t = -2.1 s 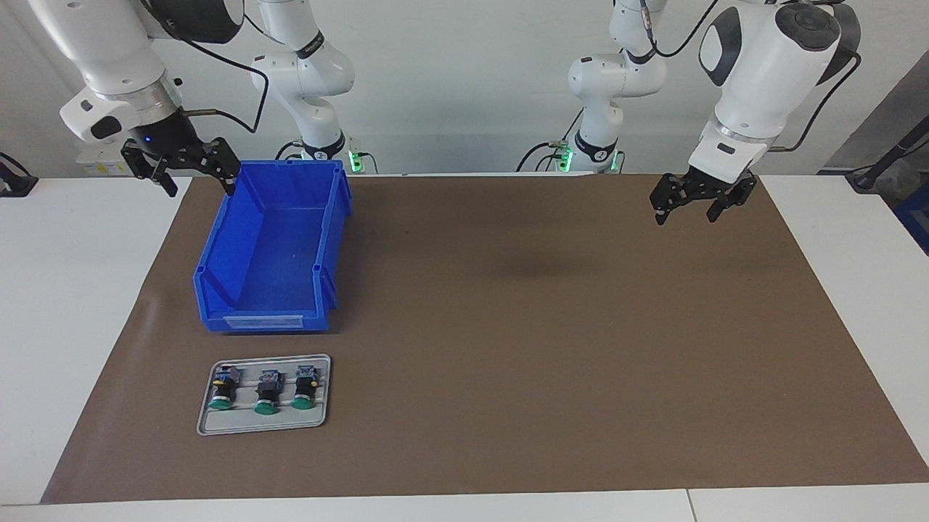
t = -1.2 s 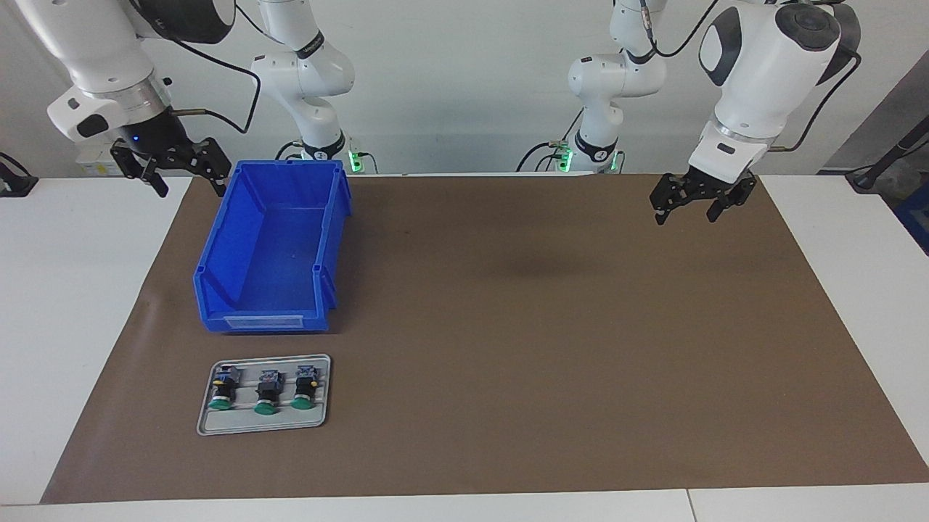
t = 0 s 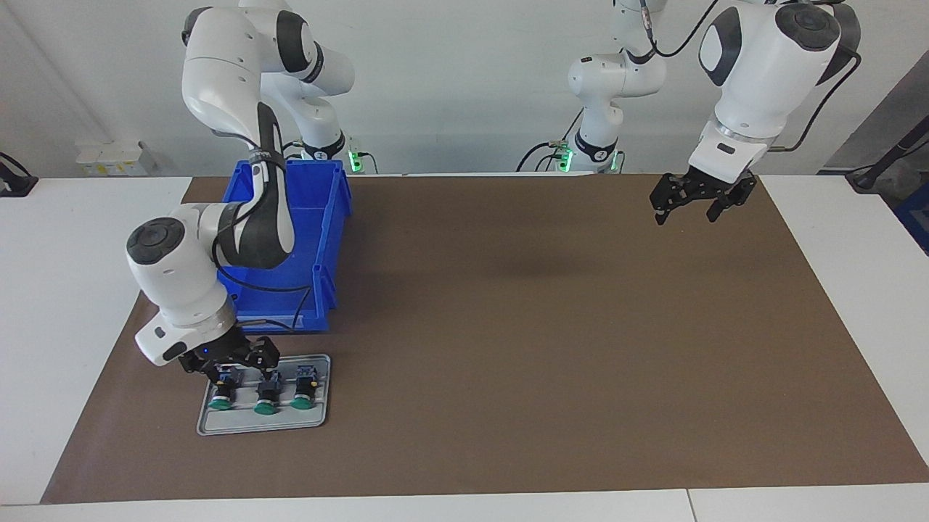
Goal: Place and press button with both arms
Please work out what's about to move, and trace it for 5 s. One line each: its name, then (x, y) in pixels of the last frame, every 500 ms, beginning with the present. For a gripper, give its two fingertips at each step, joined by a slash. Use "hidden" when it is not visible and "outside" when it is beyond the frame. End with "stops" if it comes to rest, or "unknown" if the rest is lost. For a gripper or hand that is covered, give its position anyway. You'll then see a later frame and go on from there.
green-capped push button: (269, 391) (269, 391) (269, 391) (266, 392) (281, 383) (336, 355) (391, 327) (457, 305) (497, 302) stops
robot's right gripper: (217, 378)/(266, 376) (236, 391)/(281, 388) (248, 395)/(283, 393) (257, 399)/(276, 398) (250, 388)/(268, 393) (287, 347)/(295, 362) (387, 318)/(391, 334) (457, 296)/(459, 311) (496, 296)/(498, 309) (497, 297)/(499, 310) (497, 291)/(502, 316)

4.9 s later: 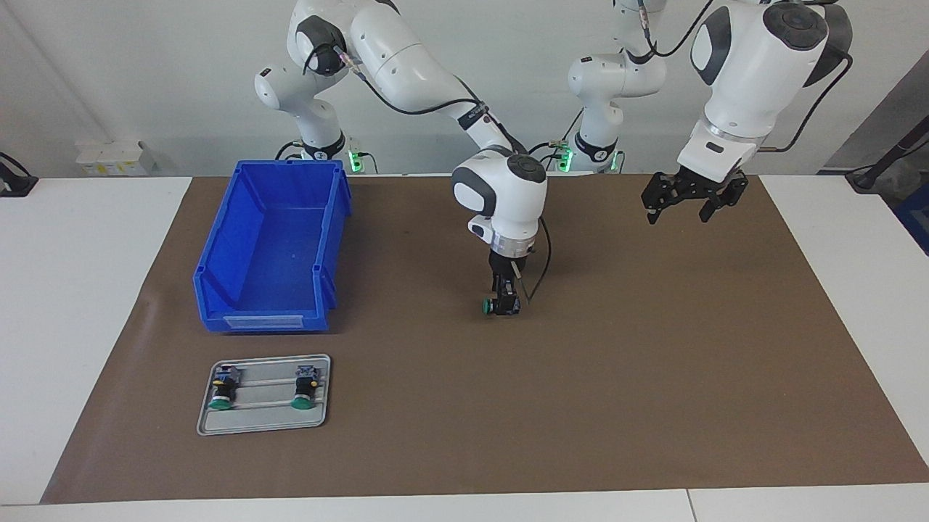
robot's left gripper: (655, 219)/(703, 217) (632, 228)/(683, 231) (565, 249)/(612, 267) (517, 266)/(550, 296) (489, 278)/(503, 309) (491, 284)/(498, 315) (488, 284)/(493, 312) (479, 284)/(485, 309) (482, 285)/(487, 308) (486, 289)/(491, 314) (484, 292)/(488, 316)
robot's right gripper: (497, 294)/(500, 314) (463, 292)/(471, 322) (351, 278)/(377, 306) (226, 237)/(268, 253) (167, 201)/(218, 208) (180, 183)/(232, 188) (182, 184)/(236, 185) stops

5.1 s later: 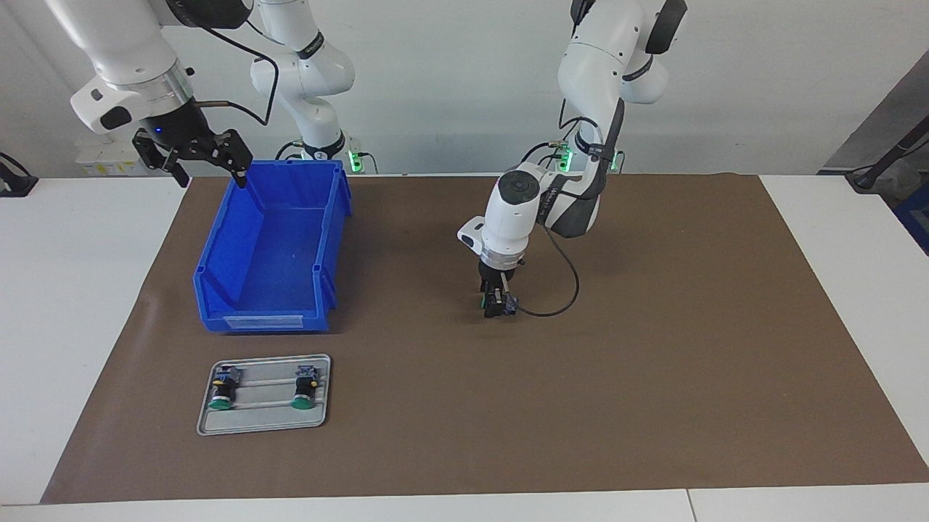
green-capped push button: (499, 304) (499, 304) (499, 304) (501, 307) (508, 316) (516, 319) (521, 316) (528, 306) (528, 296) stops
robot's left gripper: (484, 292)/(488, 316) (484, 296)/(487, 314) (484, 299)/(487, 312) (487, 302)/(490, 316) (492, 312)/(499, 327) (497, 316)/(505, 332) (508, 310)/(516, 326) (518, 298)/(527, 313) (516, 288)/(525, 303) (518, 280)/(527, 296) (515, 280)/(523, 295)

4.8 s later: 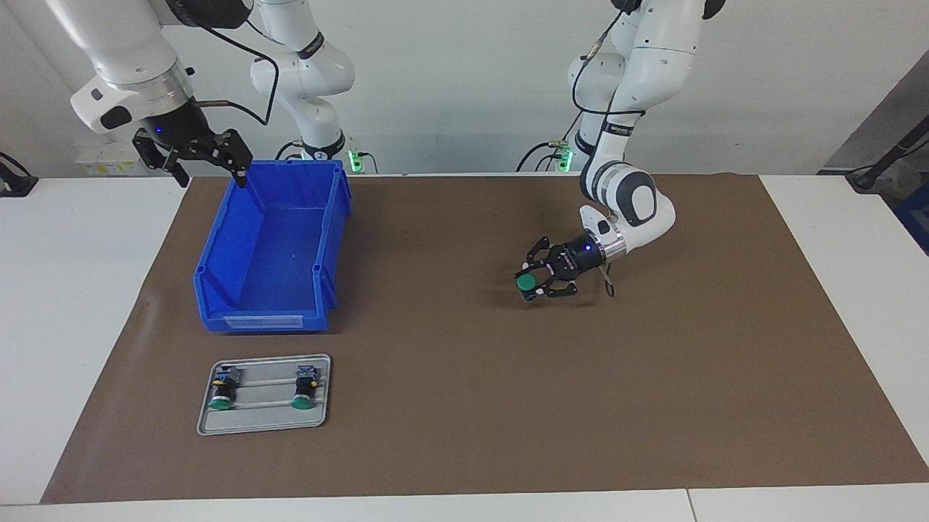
robot's left gripper: (517, 280)/(526, 296) (513, 285)/(521, 300) (505, 292)/(514, 307) (505, 292)/(513, 307) (506, 287)/(519, 311) (513, 288)/(530, 317) (518, 288)/(537, 318) (518, 279)/(542, 307) (515, 271)/(544, 297) (502, 267)/(533, 290) (514, 271)/(548, 293)

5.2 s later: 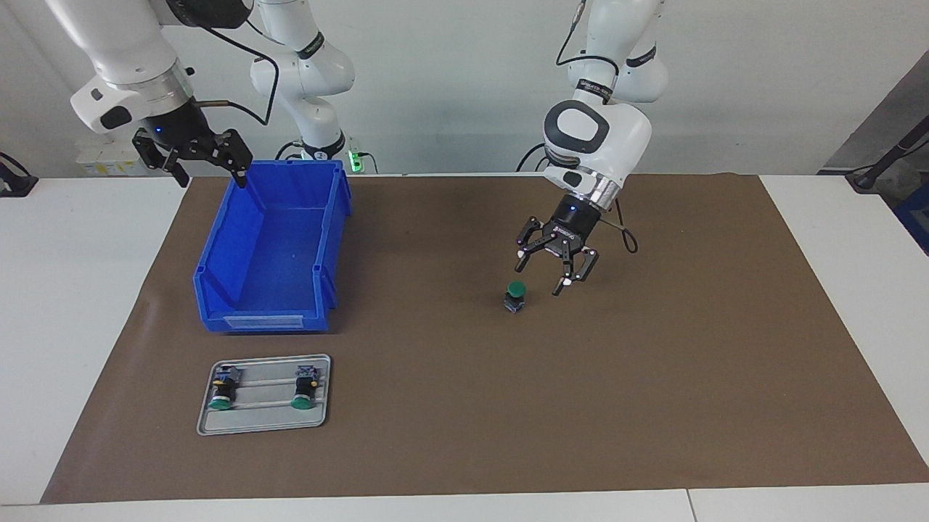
robot's left gripper: (520, 273)/(556, 295) (540, 279)/(578, 298) (588, 287)/(631, 302) (671, 290)/(718, 298) (769, 282)/(818, 285) (798, 246)/(842, 262) (765, 215)/(791, 244) (738, 198)/(777, 229) (726, 203)/(781, 221) (729, 212)/(779, 211) (725, 202)/(769, 196)

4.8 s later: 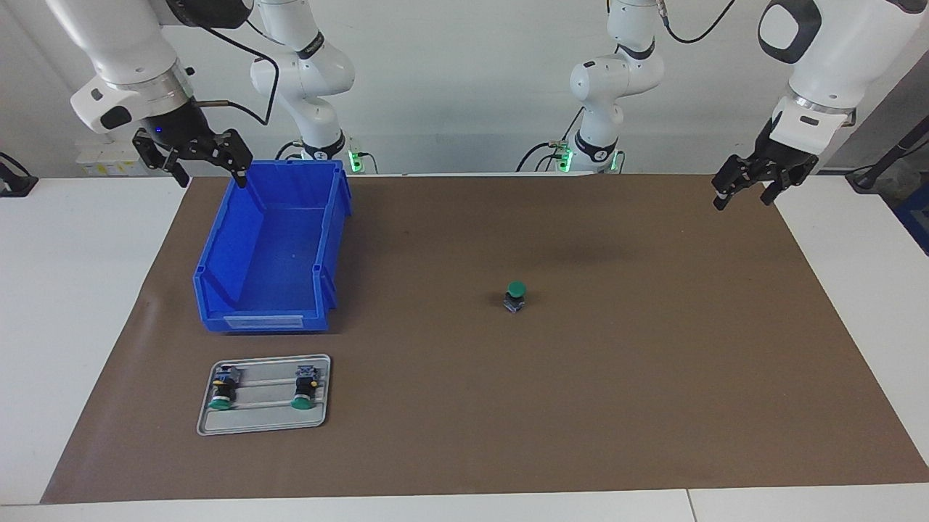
robot's left gripper: (723, 205)/(767, 199) (722, 200)/(766, 194) (685, 199)/(735, 196) (627, 215)/(672, 215) (569, 265)/(583, 266) (540, 283)/(540, 283) (522, 295)/(522, 295) (526, 299)/(527, 299) (519, 303)/(520, 303) (531, 314)/(531, 314) (531, 298)/(531, 298)

